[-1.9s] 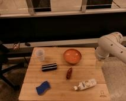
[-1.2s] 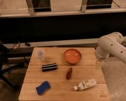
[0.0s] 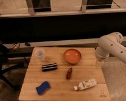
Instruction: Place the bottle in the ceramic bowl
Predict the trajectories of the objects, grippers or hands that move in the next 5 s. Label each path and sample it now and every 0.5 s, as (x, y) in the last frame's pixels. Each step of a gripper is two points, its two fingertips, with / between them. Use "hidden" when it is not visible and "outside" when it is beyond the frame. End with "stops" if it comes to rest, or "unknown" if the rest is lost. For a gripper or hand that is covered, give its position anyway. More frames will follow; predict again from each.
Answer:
robot's right gripper: (97, 73)/(93, 59) (97, 73)/(93, 59) (97, 73)/(93, 59) (97, 73)/(93, 59) (97, 73)/(93, 59) (97, 73)/(93, 59) (97, 73)/(93, 59) (97, 73)/(93, 59) (95, 76)/(91, 62) (95, 80)/(89, 65) (93, 84)/(87, 69)

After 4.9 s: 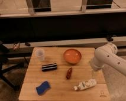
white plastic bottle: (86, 85) (86, 85) (86, 85) (86, 85) (86, 85) (86, 85) (86, 85) (85, 84) (85, 84) (84, 83) (84, 82)
robot's right gripper: (93, 83)/(87, 68) (92, 89)/(85, 74) (91, 93)/(84, 78) (89, 95)/(82, 80) (88, 96)/(81, 81) (88, 96)/(80, 82) (87, 96)/(80, 82) (87, 96)/(80, 82) (86, 95)/(80, 83) (84, 91)/(81, 87) (83, 89)/(82, 88)

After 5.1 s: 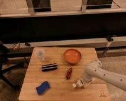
white plastic bottle: (84, 82) (84, 80) (85, 77) (86, 71) (84, 67) (83, 63) (81, 60) (80, 58) (78, 57) (77, 56) (77, 56)
robot's right gripper: (83, 88)/(82, 87) (82, 86)/(82, 85) (83, 83)/(82, 82) (84, 77)/(83, 76) (83, 72)/(82, 71) (81, 68)/(80, 67) (80, 66)/(79, 65) (77, 64)/(77, 63) (77, 63)/(76, 62) (76, 62)/(75, 61) (75, 62)/(75, 61)

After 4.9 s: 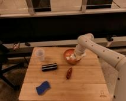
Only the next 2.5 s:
robot's right gripper: (75, 62)/(75, 61) (76, 63)/(74, 60) (76, 64)/(74, 59) (77, 66)/(73, 57) (77, 65)/(73, 57) (76, 65)/(73, 58)

